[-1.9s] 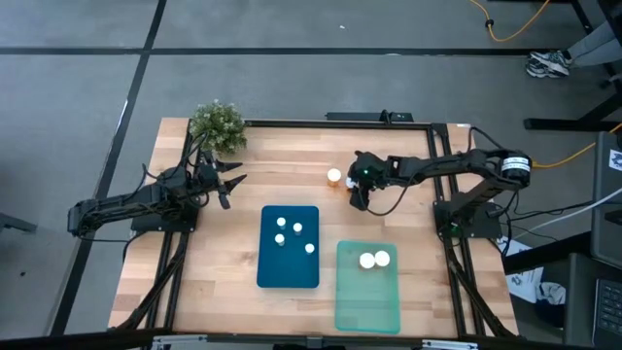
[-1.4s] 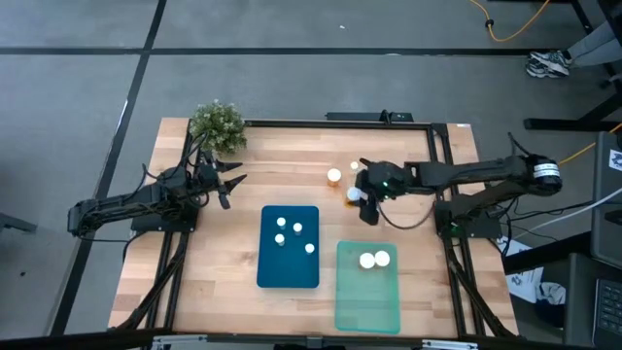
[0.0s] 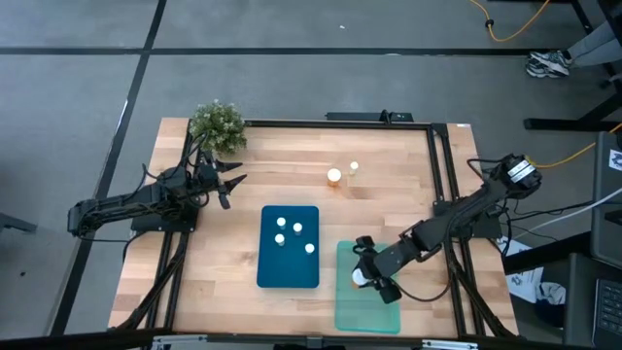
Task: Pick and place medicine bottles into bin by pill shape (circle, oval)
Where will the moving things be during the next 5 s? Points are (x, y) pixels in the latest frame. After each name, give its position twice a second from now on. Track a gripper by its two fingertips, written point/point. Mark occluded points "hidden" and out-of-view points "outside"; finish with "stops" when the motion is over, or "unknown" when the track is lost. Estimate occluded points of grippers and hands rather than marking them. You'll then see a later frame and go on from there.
robot's right gripper: (360, 287)/(353, 274) (355, 285)/(349, 272) (355, 286)/(349, 272) (353, 283)/(347, 269) (353, 286)/(346, 266) (354, 286)/(347, 266) (350, 276)/(344, 255) (337, 237)/(340, 215) (356, 187)/(363, 169) (369, 196)/(377, 179) (365, 199)/(371, 182)

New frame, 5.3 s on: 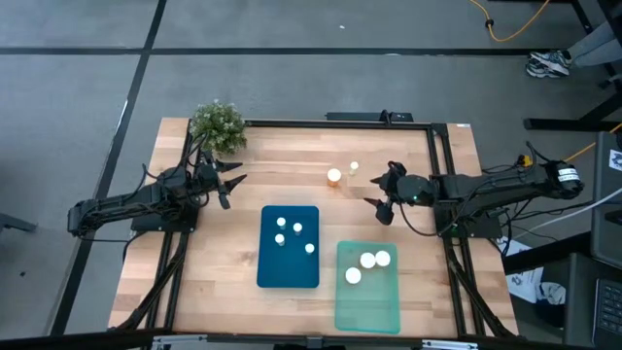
orange bottle with white cap: (333, 178) (333, 178) (333, 178) (333, 178) (332, 178) (331, 177) (330, 177) (334, 173) (355, 213) (370, 269) hidden
robot's right gripper: (364, 199)/(370, 181) (360, 193)/(366, 176) (346, 184)/(351, 166) (343, 188)/(344, 172) (330, 185)/(333, 169) (327, 183)/(331, 167) (327, 181)/(330, 168) (331, 177)/(334, 165) (353, 210)/(355, 197) (373, 283)/(369, 267) (371, 293)/(370, 278)

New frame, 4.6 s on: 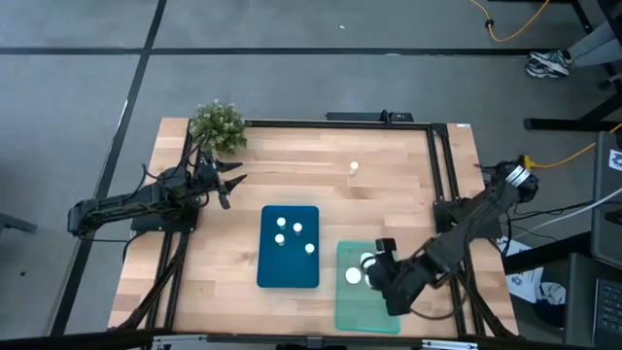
robot's right gripper: (373, 287)/(370, 271) (370, 292)/(369, 277) (368, 291)/(368, 272) (369, 287)/(368, 264) (364, 266)/(365, 244) (380, 223)/(386, 203) (400, 179)/(418, 168) (356, 193)/(364, 177) (367, 175)/(377, 161) (362, 184)/(370, 169) (358, 182)/(365, 167)

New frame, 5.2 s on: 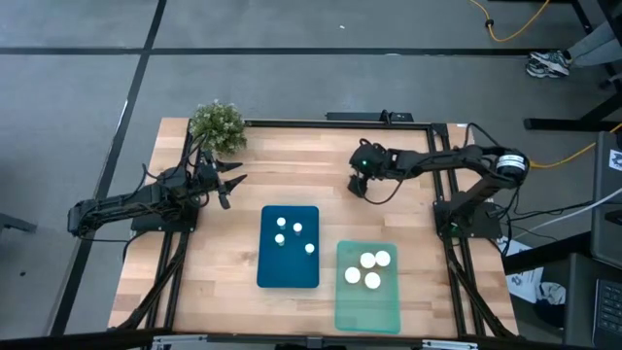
small clear vial with white cap: hidden hidden hidden (339, 169) (318, 196) (310, 210) (309, 215) (308, 221) stops
robot's right gripper: (350, 177)/(359, 162) (350, 172)/(359, 160) (350, 170)/(353, 165) (335, 166)/(337, 161) (311, 198)/(312, 191) (308, 216)/(309, 209) (307, 223)/(307, 217) (306, 224)/(307, 217) (306, 225)/(306, 216) (301, 221)/(302, 211) (315, 213)/(316, 202)

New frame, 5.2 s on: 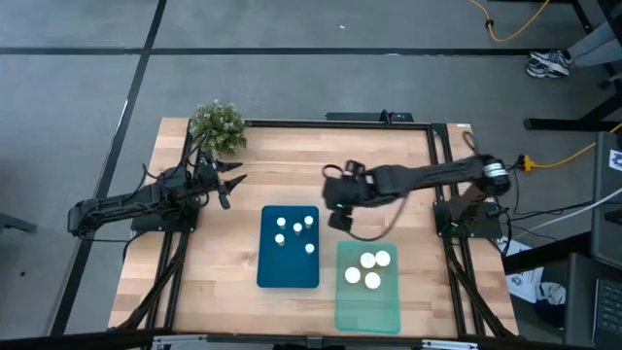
robot's right gripper: (332, 202)/(335, 191) (362, 200)/(366, 190) (372, 195)/(374, 185) (376, 192)/(377, 182) (389, 188)/(392, 179) stops

